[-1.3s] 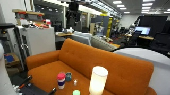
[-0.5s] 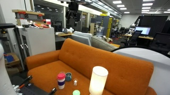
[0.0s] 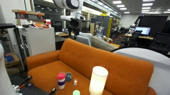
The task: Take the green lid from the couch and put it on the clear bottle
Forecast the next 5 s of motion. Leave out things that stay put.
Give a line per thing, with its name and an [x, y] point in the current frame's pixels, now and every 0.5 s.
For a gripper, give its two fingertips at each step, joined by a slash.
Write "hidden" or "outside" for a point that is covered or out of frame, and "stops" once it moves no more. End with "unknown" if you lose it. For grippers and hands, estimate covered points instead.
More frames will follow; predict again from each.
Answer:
gripper: [75, 39]/[70, 37] [74, 46]/[70, 43] [74, 46]/[70, 44] [75, 59]/[72, 56] [74, 65]/[73, 61] [74, 66]/[73, 62] [74, 77]/[74, 73] [74, 79]/[75, 75] [74, 80]/[75, 75] [73, 87]/[76, 83] [73, 89]/[76, 84]

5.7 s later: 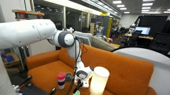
gripper: [74, 93]/[78, 88] outside/[78, 90] outside/[78, 91] outside/[78, 91] outside/[79, 91] outside/[79, 92] outside/[76, 91] outside/[76, 92] outside/[76, 92] outside/[77, 93] outside/[77, 94]

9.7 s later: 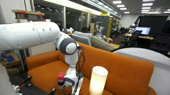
gripper: outside/[77, 94] outside/[77, 94] [74, 94]/[79, 90] [75, 91]/[80, 86] [75, 94]/[80, 89] outside/[77, 89] outside/[77, 90] outside/[78, 92] outside/[78, 92] outside/[78, 93] outside/[79, 91]

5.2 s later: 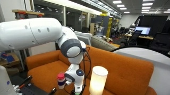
green round lid: [77, 93] [76, 83] [75, 72] [68, 67] [65, 70] [65, 69] [65, 68] [64, 68] [63, 68] [62, 70] [62, 71]
gripper: [74, 94]/[79, 89] [73, 85]/[77, 79] [74, 75]/[76, 69] [67, 70]/[68, 65] [65, 73]/[65, 68] [65, 73]/[65, 68] [65, 71]/[65, 66] [62, 69]/[61, 65] [64, 71]/[63, 67] [63, 72]/[61, 68] [63, 73]/[62, 70]

